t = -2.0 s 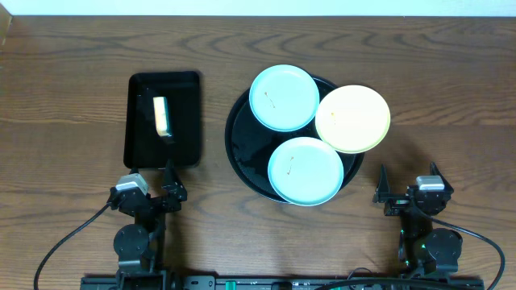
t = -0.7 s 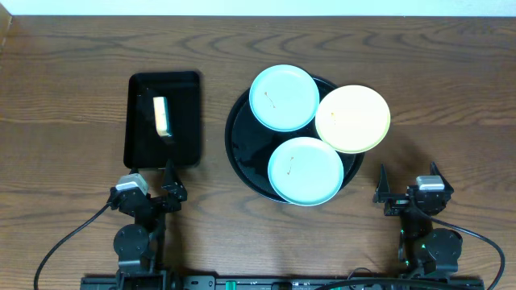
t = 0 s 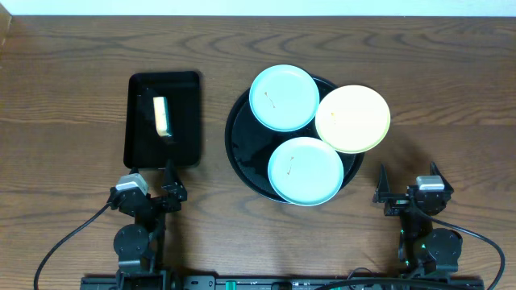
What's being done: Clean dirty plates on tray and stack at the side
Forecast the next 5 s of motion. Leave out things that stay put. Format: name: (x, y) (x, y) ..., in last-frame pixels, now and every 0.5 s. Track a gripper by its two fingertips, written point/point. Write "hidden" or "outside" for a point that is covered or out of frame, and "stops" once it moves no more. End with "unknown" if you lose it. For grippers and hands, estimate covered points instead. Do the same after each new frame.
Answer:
robot's left gripper: (139, 168)/(171, 162) (138, 169)/(172, 163) (114, 125)/(164, 117) (153, 110)/(166, 108) (159, 109)/(173, 108) (157, 119)/(171, 118) (162, 117)/(164, 117) (159, 104)/(161, 103) (158, 110)/(181, 107) (161, 114)/(182, 111) (164, 114)/(180, 111)

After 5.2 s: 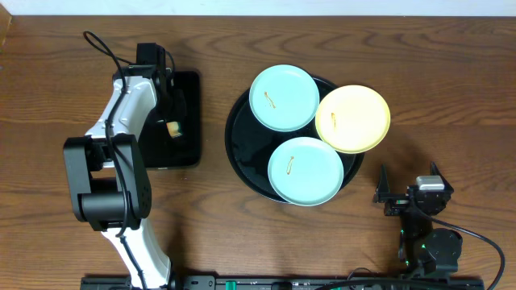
yellow and green sponge: (170, 118) (175, 110) (176, 116) (173, 125) (167, 127) stops
robot's left gripper: (168, 117)/(178, 116) (177, 108)/(179, 107) (184, 114)/(186, 113) (158, 127)/(177, 121) (145, 125)/(159, 121) (145, 135)/(168, 126) (156, 141)/(174, 133) (159, 120)/(160, 120) (166, 138)/(167, 138) (159, 127)/(161, 126) (159, 137)/(161, 137)

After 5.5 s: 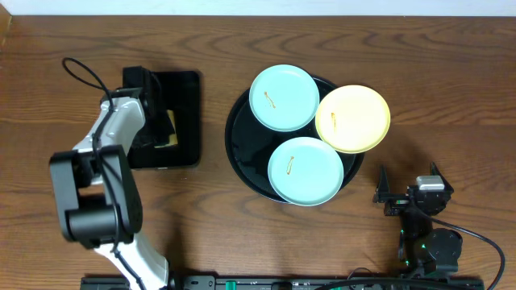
robot's left gripper: (156, 138)/(159, 137) (150, 124)/(154, 122) (171, 142)/(175, 140) (162, 121)/(166, 119) (168, 115)/(172, 114) (162, 106)/(168, 104) (160, 111)/(162, 110) (151, 112)/(166, 107) (137, 115)/(166, 106) (153, 135)/(177, 128) (156, 122)/(158, 122)

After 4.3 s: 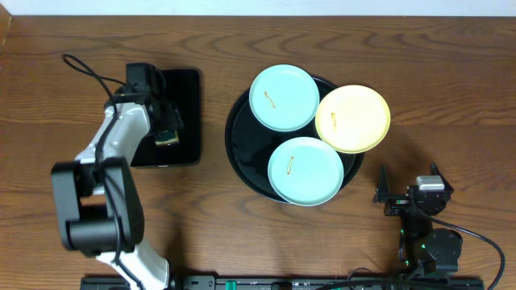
yellow and green sponge: (164, 126) (163, 128) (158, 112) (162, 121) (167, 135) (167, 135) (163, 120) (166, 127) (170, 138) (169, 135) (164, 126)
robot's left gripper: (148, 129)/(174, 121) (163, 135)/(165, 135) (152, 112)/(154, 111) (161, 121)/(163, 120) (156, 137)/(183, 130) (164, 144)/(174, 141) (158, 120)/(160, 119) (156, 137)/(174, 132) (151, 125)/(177, 118) (168, 130)/(170, 129) (157, 108)/(160, 108)

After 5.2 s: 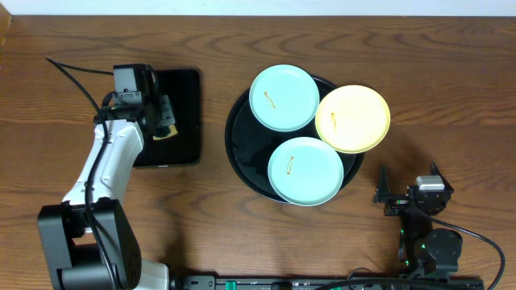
yellow and green sponge: (161, 120) (176, 119) (176, 119) (175, 120) (172, 117) (170, 125) (170, 130) (169, 127) (167, 124) (159, 108) (154, 100)
robot's left gripper: (152, 113)/(168, 109) (148, 129)/(177, 122) (160, 128)/(187, 121) (169, 130)/(186, 127) (171, 127)/(173, 127) (153, 128)/(182, 123) (155, 130)/(184, 125) (161, 136)/(182, 132) (167, 127)/(169, 127) (163, 113)/(165, 113) (149, 93)/(152, 93)

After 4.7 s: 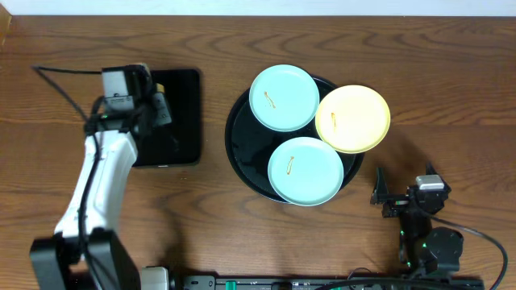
yellow and green sponge: (157, 103) (152, 97) (157, 108) (161, 114) (161, 114) (161, 114) (163, 113) (164, 113) (166, 108) (170, 102) (179, 101)
light blue plate: (306, 172) (306, 172) (306, 172) (306, 172) (306, 172) (306, 170) (306, 160) (306, 151) (306, 141) (306, 141) (304, 150)
robot's left gripper: (156, 103)/(158, 103) (151, 100)/(153, 100) (154, 107)/(156, 106) (160, 115)/(162, 115) (160, 116)/(162, 115) (160, 116)/(162, 116) (160, 116)/(162, 116) (160, 116)/(162, 116) (167, 105)/(169, 105) (165, 99)/(167, 99) (186, 100)/(188, 99)
robot's right gripper: (379, 166)/(424, 164) (384, 157)/(431, 154) (372, 135)/(400, 136) (347, 164)/(367, 167) (337, 176)/(349, 179) (336, 185)/(344, 188) (339, 181)/(339, 181) (338, 155)/(338, 155) (342, 131)/(342, 131) (341, 123)/(341, 123) (342, 150)/(342, 150)

